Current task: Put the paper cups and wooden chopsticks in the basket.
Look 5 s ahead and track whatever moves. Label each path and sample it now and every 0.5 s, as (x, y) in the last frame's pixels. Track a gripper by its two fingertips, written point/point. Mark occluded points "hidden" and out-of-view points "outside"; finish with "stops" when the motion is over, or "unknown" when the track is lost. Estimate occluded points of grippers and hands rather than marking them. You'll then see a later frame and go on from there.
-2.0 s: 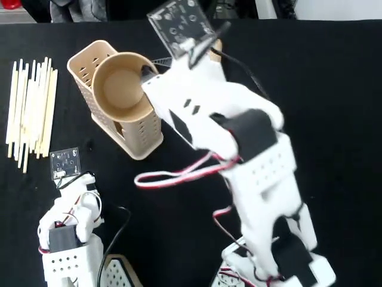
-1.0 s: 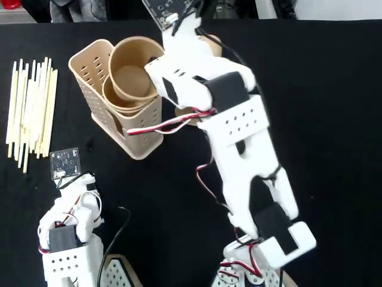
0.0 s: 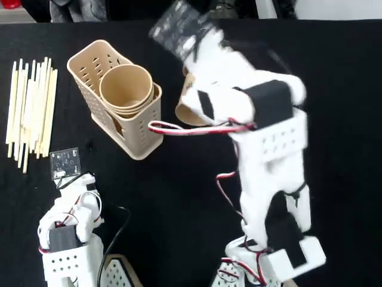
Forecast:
brown paper cup: (196, 97) (196, 97) (196, 97) (196, 97) (200, 92) (201, 94) stops
right gripper: (194, 85)/(214, 71) (204, 133)/(220, 118) (202, 126)/(216, 114) (200, 119)/(213, 111) (203, 109)/(215, 102) (205, 116)/(214, 109) (206, 119)/(215, 110) (206, 112)/(216, 102) (208, 110)/(215, 101) (210, 114)/(217, 104) (210, 106)/(217, 93)

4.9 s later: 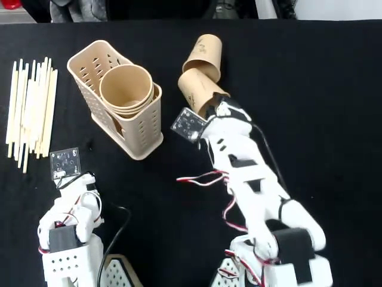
brown paper cup: (204, 95) (204, 91) (202, 93) (201, 93) (201, 91) (204, 98) (203, 103) (171, 91) (142, 86) (126, 81) (128, 77)
right gripper: (209, 106)/(215, 93) (213, 105)/(222, 94) (213, 102)/(220, 89) (214, 100)/(221, 84) (212, 98)/(217, 86) (215, 105)/(222, 94) (215, 100)/(221, 93) (192, 73)/(201, 68) (162, 67)/(170, 62) (144, 63)/(153, 57) (143, 62)/(154, 55)

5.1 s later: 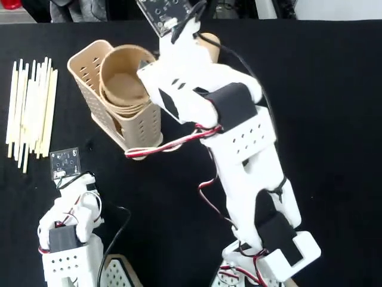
brown paper cup: (128, 76) (127, 80) (125, 83) (124, 86) stops
brown paper cup: (200, 58) (200, 58) (200, 58) (200, 58) (200, 58) (200, 58) (201, 58) (208, 61) (217, 76) (214, 102) (210, 130)
right gripper: (143, 62)/(154, 54) (170, 88)/(184, 76) (196, 114)/(215, 97) (217, 127)/(239, 107) (214, 94)/(239, 78) (212, 84)/(234, 63) (211, 74)/(220, 66) (221, 78)/(228, 74) (236, 90)/(243, 85) (240, 118)/(247, 111) (237, 142)/(244, 135)

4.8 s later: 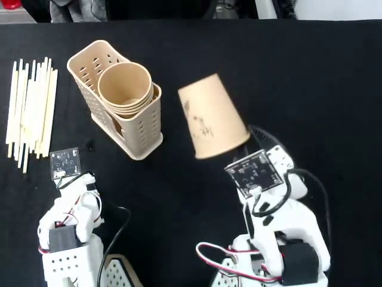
brown paper cup: (212, 118) (208, 149) (207, 164) (210, 145) (171, 112) (135, 97) (135, 92) (131, 87) (131, 85) (131, 85) (127, 83)
right gripper: (242, 135)/(249, 126) (229, 153)/(235, 147) (226, 164)/(232, 157) (228, 140)/(235, 133) (200, 106)/(208, 100) (158, 80)/(165, 73) (157, 74)/(165, 68) (152, 64)/(160, 61) (152, 66)/(161, 62) (155, 71)/(164, 65) (155, 70)/(164, 64)

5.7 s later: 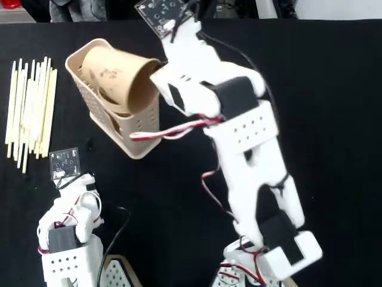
brown paper cup: (121, 79) (117, 76) (112, 72) (120, 80) (123, 84) stops
left gripper: (71, 193)/(78, 191) (71, 193)/(78, 191) (71, 193)/(78, 191) (71, 193)/(78, 191) (71, 193)/(78, 191) (71, 193)/(78, 191) (71, 193)/(78, 191) (71, 192)/(79, 191) (69, 182)/(80, 182) (48, 134)/(76, 131) (33, 95)/(72, 87)
right gripper: (156, 68)/(165, 62) (138, 62)/(147, 55) (119, 56)/(128, 49) (148, 59)/(161, 51) (203, 99)/(217, 90) (241, 138)/(257, 132) (248, 150)/(265, 146) (251, 153)/(267, 151) stops

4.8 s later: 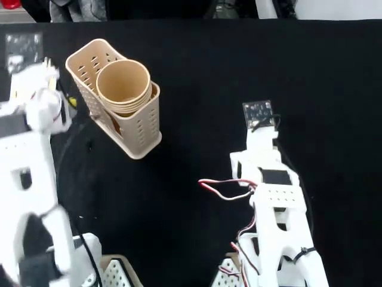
beige perforated basket: (116, 99) (116, 99) (115, 99) (120, 104) (129, 113) (135, 120) stops
brown paper cup: (124, 89) (124, 89) (122, 90) (127, 95) (137, 104) (146, 111) stops
brown paper cup: (124, 86) (124, 86) (121, 87) (126, 93) (137, 101) (145, 108) stops
brown paper cup: (123, 84) (123, 84) (121, 84) (126, 90) (136, 99) (144, 106) stops
nested brown paper cups: (125, 93) (125, 93) (123, 93) (128, 99) (138, 107) (146, 114) stops
left gripper: (35, 105)/(74, 100) (30, 80)/(70, 68) (39, 74)/(78, 58) (48, 86)/(84, 75) (52, 102)/(83, 99) (55, 113)/(84, 117) (53, 107)/(90, 107) (52, 100)/(96, 98) (51, 95)/(101, 91) (51, 96)/(100, 92) (51, 97)/(99, 93)
right gripper: (250, 155)/(267, 153) (250, 155)/(267, 153) (250, 155)/(267, 153) (250, 155)/(267, 153) (250, 155)/(267, 153) (248, 151)/(265, 149) (238, 131)/(257, 127) (227, 111)/(248, 106) (217, 92)/(240, 85) (208, 75)/(229, 69) (202, 65)/(222, 59)

